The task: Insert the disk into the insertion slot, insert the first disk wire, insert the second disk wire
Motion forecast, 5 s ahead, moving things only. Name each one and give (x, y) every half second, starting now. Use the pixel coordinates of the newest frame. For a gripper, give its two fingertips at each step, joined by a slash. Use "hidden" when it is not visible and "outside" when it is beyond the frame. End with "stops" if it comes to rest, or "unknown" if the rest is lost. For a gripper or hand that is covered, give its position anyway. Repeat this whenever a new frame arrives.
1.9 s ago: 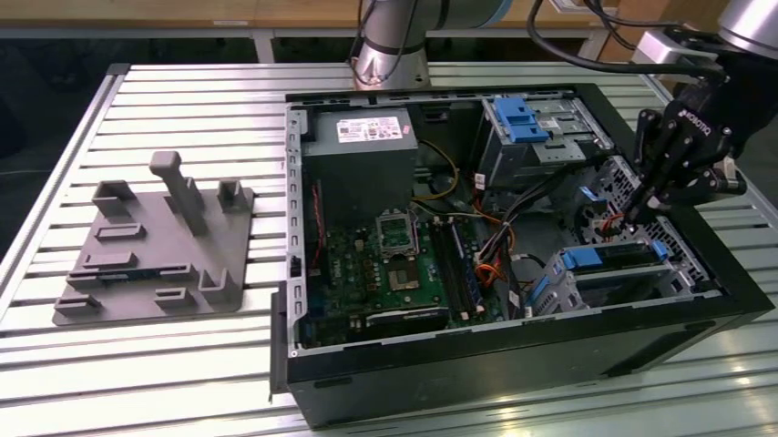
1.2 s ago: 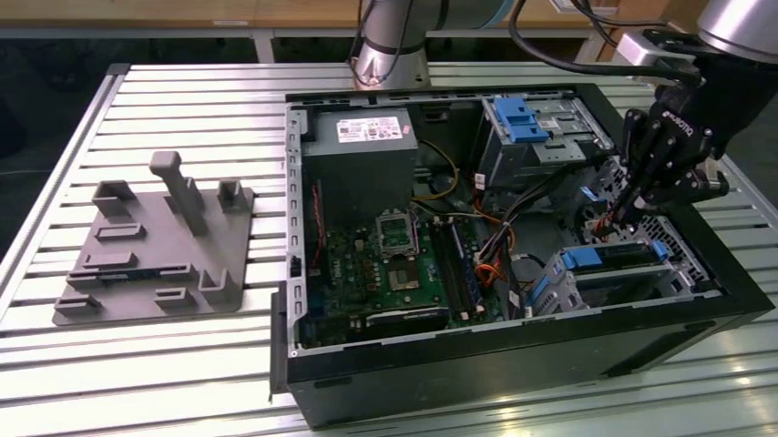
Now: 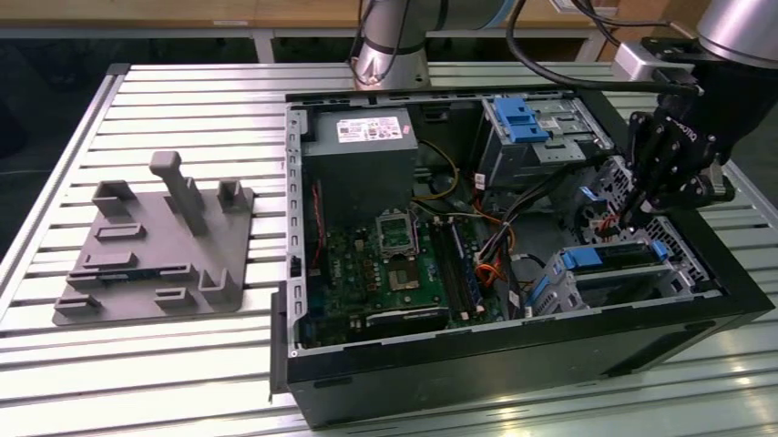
gripper: (629, 218)/(632, 223) (629, 219)/(632, 224) (629, 219)/(632, 224) (628, 218)/(632, 223) (627, 218)/(631, 224) (630, 223)/(633, 228) (632, 224)/(636, 230) (635, 224)/(638, 229) (636, 224)/(639, 230) (637, 226)/(641, 232) (638, 230)/(642, 236)

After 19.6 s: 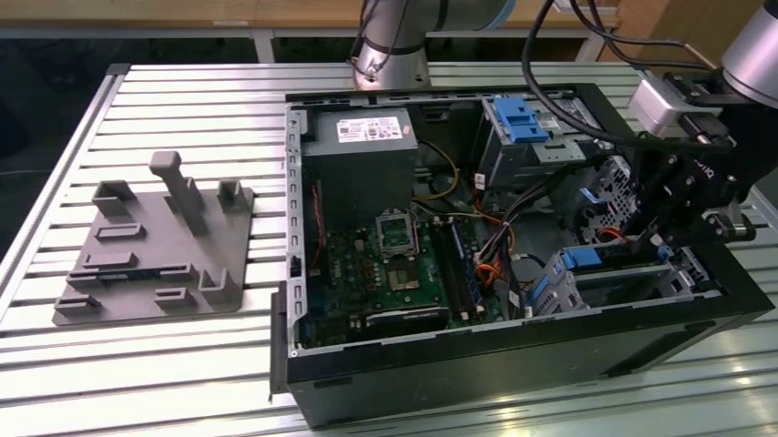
gripper: (631, 236)/(641, 252) (637, 229)/(647, 246) (645, 220)/(656, 236) (654, 209)/(666, 225) (657, 205)/(669, 222) stops

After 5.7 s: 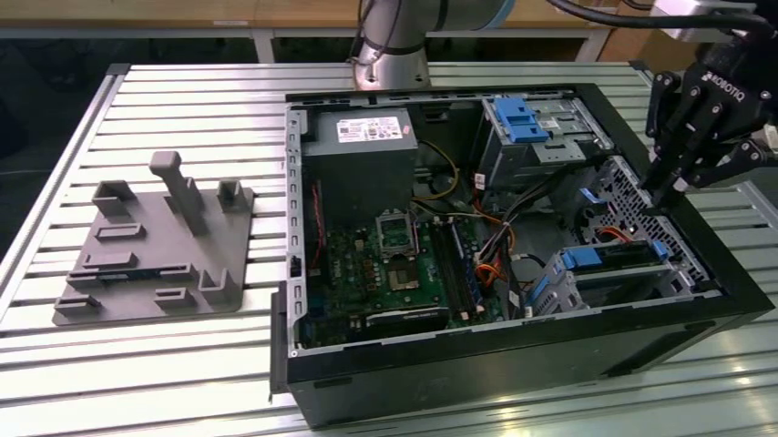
gripper: (649, 189)/(662, 204) (652, 193)/(666, 206) (649, 192)/(663, 205) (637, 185)/(649, 197) (628, 182)/(643, 196) (620, 180)/(644, 201) (622, 185)/(649, 204) (613, 185)/(639, 203) (603, 183)/(629, 200) (601, 184)/(629, 201) (597, 186)/(625, 202)

